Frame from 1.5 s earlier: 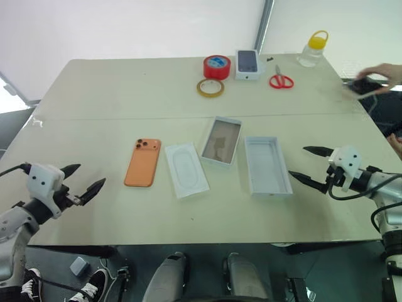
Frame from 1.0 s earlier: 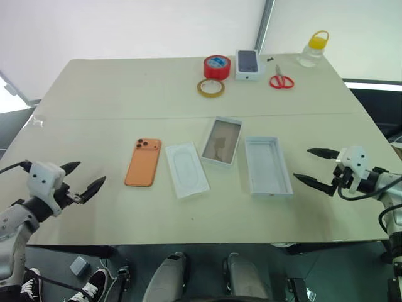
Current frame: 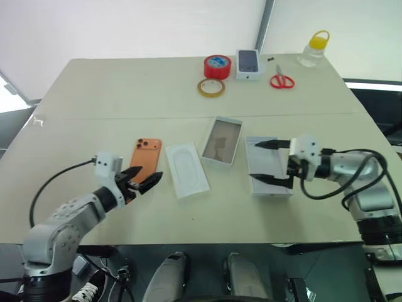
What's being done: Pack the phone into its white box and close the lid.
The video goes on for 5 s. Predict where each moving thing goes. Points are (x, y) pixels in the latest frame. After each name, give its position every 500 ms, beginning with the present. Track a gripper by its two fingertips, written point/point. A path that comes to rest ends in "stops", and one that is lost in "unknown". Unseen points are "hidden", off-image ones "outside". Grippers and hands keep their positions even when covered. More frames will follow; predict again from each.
white insert tray: (187, 170) (189, 170) (191, 170) (192, 169) (192, 166) (173, 145) (176, 143) (184, 143) (191, 144) (196, 151) (201, 159)
white box base: (222, 142) (223, 142) (223, 142) (224, 141) (224, 140) (224, 140) (218, 146) (206, 156) (201, 161) stops
left gripper: (143, 167)/(163, 172) (164, 170)/(174, 174) (185, 172)/(186, 177) (191, 172)/(189, 176) (183, 171)/(182, 174) (164, 150)/(162, 153) (167, 147)/(165, 150) (175, 147)/(172, 150) (183, 148)/(180, 152) (189, 152)/(186, 156) (195, 156)/(192, 159)
right gripper: (254, 145)/(249, 174) (251, 140)/(245, 170) (248, 136)/(241, 166) (246, 133)/(239, 164) (235, 137)/(227, 166) (217, 145)/(210, 170) (212, 162)/(209, 170) (201, 174)/(199, 183) (203, 171)/(201, 190) (215, 163)/(213, 182) (228, 156)/(225, 173)

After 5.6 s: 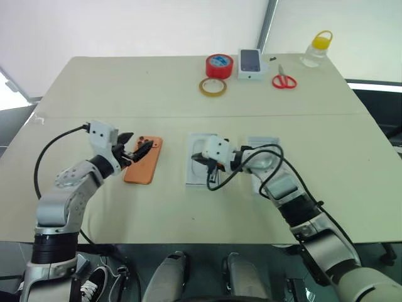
orange phone: (142, 160) (142, 160) (142, 160) (136, 162) (139, 162) (140, 161) (140, 159) (140, 158) (139, 154) (139, 145) (141, 146)
left gripper: (134, 133)/(153, 140) (134, 137)/(154, 144) (126, 143)/(144, 148) (129, 151)/(125, 157) (136, 157)/(128, 163) (141, 160)/(133, 165) (144, 162)/(140, 167) (145, 163)/(142, 167) (144, 159)/(142, 163) (145, 150)/(143, 154) (147, 151)/(146, 154)
right gripper: (192, 156)/(192, 158) (199, 164)/(199, 165) (197, 155)/(197, 157) (150, 145)/(150, 148) (147, 164)/(147, 166) (148, 168)/(148, 170) (150, 168)/(150, 171) (150, 156)/(150, 161) (158, 146)/(158, 156) (191, 174)/(191, 192) (193, 183)/(193, 192)

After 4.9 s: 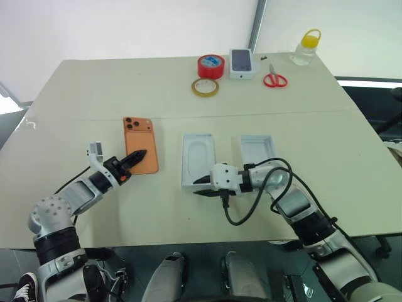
orange phone: (140, 145) (143, 147) (146, 148) (159, 128) (170, 138) (178, 152) (180, 154) (183, 156) (186, 156) (210, 161) (240, 166)
white insert tray: (199, 160) (199, 160) (199, 160) (183, 156) (183, 156) (183, 156) hidden hidden hidden hidden hidden
white box base: (199, 162) (199, 162) (199, 162) (183, 158) (183, 158) (183, 158) (183, 158) (183, 158) (187, 158) (210, 163) (240, 168)
white box lid with orange phone picture: (263, 165) (263, 165) (263, 165) (263, 165) (263, 165) (263, 165) (263, 165) (263, 165) (268, 166) (279, 168) (298, 172)
left gripper: (147, 150)/(145, 154) (150, 152)/(148, 156) (152, 153)/(150, 157) (166, 134)/(164, 138) (176, 144)/(173, 148) (182, 153)/(180, 157) (172, 147)/(169, 152) (161, 142)/(158, 147) (170, 151)/(169, 155) (193, 159)/(192, 162) (223, 163)/(222, 165)
right gripper: (193, 183)/(193, 193) (192, 183)/(192, 189) (191, 184)/(191, 187) (175, 179)/(175, 182) (203, 157)/(202, 180) (221, 150)/(217, 171) (217, 149)/(213, 166) (212, 147)/(209, 162) (205, 153)/(205, 157) (227, 159)/(227, 161) (257, 164)/(257, 167)

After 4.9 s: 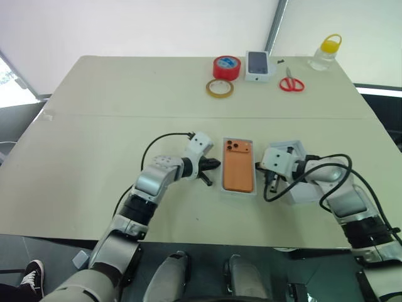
orange phone: (238, 165) (250, 167) (252, 167) (247, 167) stops
white box base: (238, 167) (250, 169) (252, 169) (248, 169) stops
white box lid with orange phone picture: (298, 172) (301, 171) (301, 171) (299, 169) (298, 169) (302, 167) (305, 167) (305, 167) (305, 167) (305, 167) (305, 157)
left gripper: (220, 162)/(220, 164) (231, 165)/(230, 167) (233, 165)/(232, 167) (229, 163)/(228, 165) (224, 158)/(222, 160) (214, 148)/(214, 150) (178, 143)/(192, 160) (169, 143)/(183, 167) (171, 150)/(182, 176) (173, 148)/(184, 176) (174, 147)/(185, 174)
right gripper: (255, 164)/(255, 167) (265, 164)/(265, 167) (268, 165)/(268, 167) (264, 165)/(264, 167) (262, 161)/(262, 164) (265, 150)/(265, 152) (268, 145)/(269, 148) (273, 172)/(273, 174) (274, 170)/(273, 172) (272, 170)/(271, 173) (275, 158)/(274, 160)

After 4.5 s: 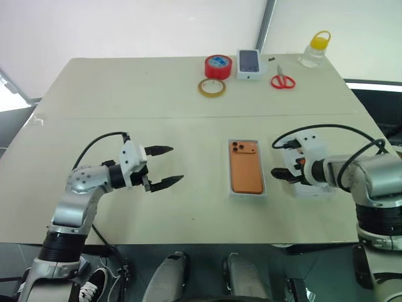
white box lid with orange phone picture: (305, 167) (305, 157) (304, 147) (292, 125) (236, 123) (215, 144) (209, 150) (215, 161) (225, 165) (235, 168) (240, 170)
left gripper: (173, 148)/(184, 176) (174, 147)/(185, 174) (175, 146)/(187, 172) (176, 145)/(188, 171) (174, 142)/(188, 166) (174, 138)/(190, 160) (179, 138)/(193, 156) (194, 152)/(195, 155) (207, 153)/(208, 156) (220, 154)/(221, 156) (215, 162)/(216, 164)
right gripper: (272, 170)/(271, 173) (275, 158)/(274, 160) (278, 145)/(278, 148) (275, 121)/(274, 126) (230, 118)/(231, 122) (210, 143)/(212, 146) (203, 145)/(205, 148) (212, 152)/(212, 156) (238, 144)/(229, 151) (264, 136)/(247, 146) (271, 141)/(262, 147)

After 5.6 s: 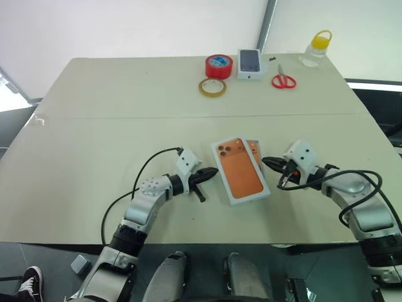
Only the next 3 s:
white box lid with orange phone picture: (241, 171) (244, 164) (246, 165) (247, 166) (249, 167) stops
left gripper: (217, 169)/(219, 171) (222, 158)/(223, 160) (225, 157)/(225, 159) (227, 158)/(228, 160) (229, 159)/(229, 161) (221, 147)/(222, 149) (240, 147)/(241, 149)
right gripper: (262, 158)/(261, 160) (262, 155)/(261, 157) (264, 157)/(264, 159) (266, 161)/(266, 163) (267, 164)/(267, 166) (280, 130)/(280, 131) (262, 168)/(261, 170)

